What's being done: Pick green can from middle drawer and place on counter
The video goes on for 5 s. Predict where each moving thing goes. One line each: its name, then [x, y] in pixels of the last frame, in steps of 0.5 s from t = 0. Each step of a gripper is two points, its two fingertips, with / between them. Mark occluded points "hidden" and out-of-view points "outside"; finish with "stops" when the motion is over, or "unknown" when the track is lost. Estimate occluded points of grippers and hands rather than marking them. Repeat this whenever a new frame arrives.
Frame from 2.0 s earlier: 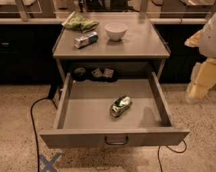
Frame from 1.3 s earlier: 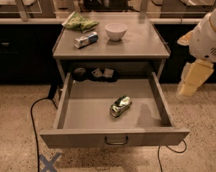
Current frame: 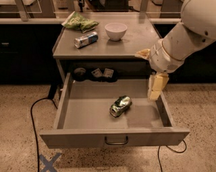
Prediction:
robot gripper with yellow fingers: [135, 55]/[152, 100] [134, 56]/[150, 100] [129, 59]/[145, 100] [123, 65]/[140, 103] [119, 74]/[133, 108] [116, 81]/[129, 114] [115, 82]/[128, 115] [107, 85]/[119, 117] [106, 88]/[119, 120] [110, 89]/[123, 120] [115, 86]/[129, 117]

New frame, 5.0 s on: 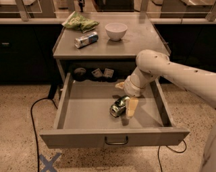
crushed green can: [120, 106] [120, 106] [120, 106] [120, 106] [120, 107] [120, 107] [120, 108] [122, 102] [124, 89] [127, 68] [131, 42]
robot gripper with yellow fingers: [115, 86]/[129, 117] [114, 87]/[128, 118] [109, 90]/[123, 120] [111, 91]/[125, 120] [112, 94]/[124, 120] [113, 98]/[122, 118] [113, 102]/[120, 116] [115, 97]/[122, 110] [117, 82]/[123, 98] [119, 60]/[126, 79] [125, 32]/[131, 52]

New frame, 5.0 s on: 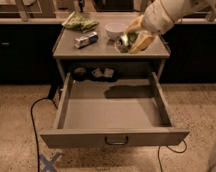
crushed green can: [131, 42] [132, 38] [130, 36] [126, 34] [125, 29] [135, 13] [144, 13] [142, 21] [138, 28] [136, 27] [133, 26]
robot gripper with yellow fingers: [125, 32]/[131, 52] [126, 28]/[131, 48] [122, 27]/[129, 46] [118, 26]/[126, 43] [117, 22]/[125, 38] [128, 5]/[133, 23] [138, 3]/[140, 22] [137, 12]/[138, 30] [134, 18]/[135, 36] [132, 18]/[133, 36] [130, 17]/[130, 35]

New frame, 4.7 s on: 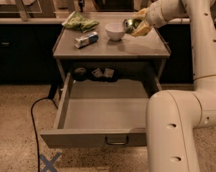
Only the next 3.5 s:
crushed green can: [135, 27] [132, 26] [134, 31] [138, 36] [138, 36] [138, 36] [138, 37] [139, 38]
robot gripper with yellow fingers: [131, 18]/[132, 35] [130, 17]/[129, 35] [134, 22]/[131, 38] [138, 26]/[133, 42] [138, 27]/[133, 42] [138, 27]/[134, 42] [139, 25]/[133, 46] [141, 24]/[132, 49]

